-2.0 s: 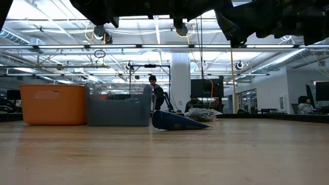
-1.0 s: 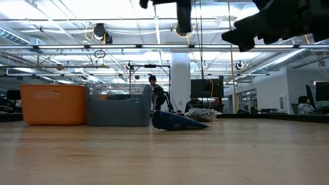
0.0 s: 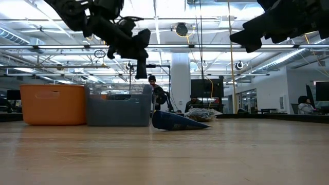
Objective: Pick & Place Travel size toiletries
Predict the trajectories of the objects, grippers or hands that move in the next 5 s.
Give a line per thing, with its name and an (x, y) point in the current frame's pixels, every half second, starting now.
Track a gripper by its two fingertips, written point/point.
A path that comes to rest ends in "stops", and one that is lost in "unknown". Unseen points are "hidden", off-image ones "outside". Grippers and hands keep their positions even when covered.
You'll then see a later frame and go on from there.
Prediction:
dark toiletry tube: (141, 63) (139, 85) (139, 94) hidden hidden hidden hidden hidden hidden hidden hidden
blue toiletry tube: (179, 121) (179, 121) (179, 121) (179, 121) (179, 121) (179, 121) (180, 118) (193, 101) (206, 64) (212, 27) (214, 16)
robot's left gripper: (144, 57)/(148, 56) (142, 79)/(147, 78) (139, 83)/(148, 81) (150, 61)/(159, 52) (151, 20)/(156, 5) (150, 19)/(155, 4) (150, 30)/(155, 16) (159, 49)/(165, 37) (162, 45)/(163, 35) (183, 28)/(187, 19) (200, 19)/(206, 5)
robot's right gripper: (241, 28)/(229, 39) (241, 28)/(230, 39) (241, 29)/(230, 40) (240, 29)/(229, 41) (205, 80)/(199, 83) (179, 122)/(173, 118) (188, 140)/(182, 137) (194, 108)/(191, 109) (209, 75)/(207, 76) (211, 36)/(209, 39) (213, 21)/(211, 24)

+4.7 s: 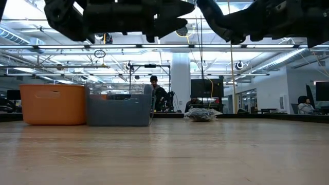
blue toiletry tube: (214, 16) (214, 16) (213, 16) (213, 17) (208, 19) (183, 33) (150, 60) (136, 87) hidden hidden hidden
robot's left gripper: (188, 21)/(193, 9) (210, 12)/outside (212, 15)/outside (215, 10)/(218, 5) (215, 11)/(217, 7) (185, 25)/(188, 23) (153, 55)/(157, 55) (138, 81)/(141, 80) (136, 89)/(143, 87) (138, 88)/(144, 86) (163, 35)/(164, 29)
robot's right gripper: (213, 23)/(210, 26) (213, 21)/(211, 24) (213, 22)/(211, 25) (213, 22)/(211, 25) (215, 28)/(210, 33) (229, 73)/(222, 78) (239, 83)/(231, 87) (237, 79)/(231, 83) stops

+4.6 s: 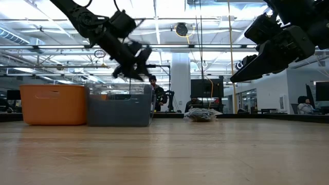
plastic-wrapped round disc: (202, 113) (202, 113) (202, 113) (202, 113) (202, 112) (203, 111) (204, 109) (203, 100) (181, 64) (186, 64) (191, 63)
robot's left gripper: (145, 82)/(151, 79) (160, 30)/(159, 24) (115, 21)/(109, 13) (106, 20)/(99, 12) (110, 29)/(105, 22) (109, 31)/(104, 23) (109, 33)/(104, 26) (109, 33)/(104, 25) (117, 46)/(117, 37) (139, 52)/(141, 41) (181, 50)/(186, 33)
robot's right gripper: (237, 78)/(230, 82) (238, 80)/(232, 84) (231, 87)/(229, 85) (225, 106)/(226, 100) (205, 112)/(208, 104) (205, 121)/(208, 114) (206, 119)/(207, 118) (199, 102)/(199, 102) (186, 59)/(186, 59) (187, 55)/(187, 55) (190, 54)/(190, 54)

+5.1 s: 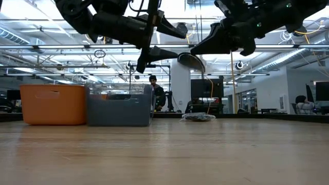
plastic-wrapped round disc: (192, 63) (193, 56) (194, 49) (193, 43) (186, 40) (179, 37) (158, 59) (133, 88) (118, 108) (119, 115) (119, 119)
robot's left gripper: (181, 54)/(186, 37) (179, 59)/(185, 43) (182, 55)/(183, 45) (184, 48)/(183, 44) (186, 37)/(185, 36) (183, 36)/(183, 36) (140, 43)/(140, 43) (129, 85)/(129, 85) (126, 87)/(134, 83) (127, 60)/(136, 52) (135, 15)/(140, 3)
robot's right gripper: (190, 54)/(190, 54) (191, 50)/(191, 50) (196, 33)/(196, 33) (200, 21)/(200, 21) (198, 14)/(198, 14) (201, 14)/(198, 17) (215, 16)/(208, 25) (211, 27)/(209, 33) (213, 32)/(210, 37) (212, 39)/(211, 43) (199, 85)/(202, 84)

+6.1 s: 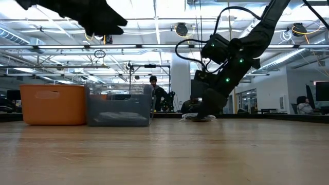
plastic-wrapped round disc: (197, 117) (197, 117) (197, 117) (188, 108) (179, 72) (177, 56) (177, 44) (176, 32) (176, 33) (160, 45) (121, 71)
robot's left gripper: (126, 32)/(129, 25) (112, 32)/(114, 22) (112, 32)/(114, 22) (112, 32)/(114, 22) (115, 42)/(118, 34) (132, 42)/(133, 35) (158, 30)/(159, 21) (176, 35)/(178, 28) (177, 28)/(177, 28) (167, 34)/(167, 34) (126, 69)/(126, 69)
robot's right gripper: (197, 120)/(199, 116) (197, 119)/(198, 117) (197, 118)/(197, 117) (190, 98)/(190, 98) (186, 63)/(186, 63) (189, 19)/(189, 19) (189, 14)/(189, 14) (189, 12)/(189, 12) (189, 12)/(189, 12) (193, 20)/(190, 24) (195, 48)/(195, 51)

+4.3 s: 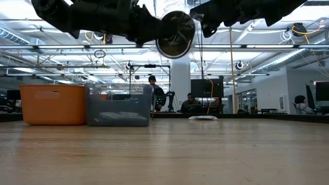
plastic-wrapped round disc: (175, 34) (137, 61) (121, 81) (121, 96) (122, 109) stops
plastic-wrapped round disc: (203, 118) (203, 118) (203, 118) (203, 118) (203, 118) (203, 118) (203, 118) (201, 118) (201, 118) (205, 116) (199, 106)
robot's left gripper: (177, 30)/(177, 30) (140, 51)/(140, 51) (125, 75)/(125, 75) (125, 76)/(126, 75) (128, 75)/(134, 68) (135, 29)/(132, 12) (126, 27)/(120, 10) (127, 35)/(124, 18) stops
robot's right gripper: (189, 13)/(189, 13) (196, 37)/(194, 42) (196, 53)/(197, 55) (196, 53)/(197, 55) (198, 59)/(199, 60) (197, 58)/(198, 58) (199, 84)/(203, 84) (200, 118)/(205, 117) (209, 129)/(212, 127) (211, 128)/(211, 128) (202, 102)/(202, 102)

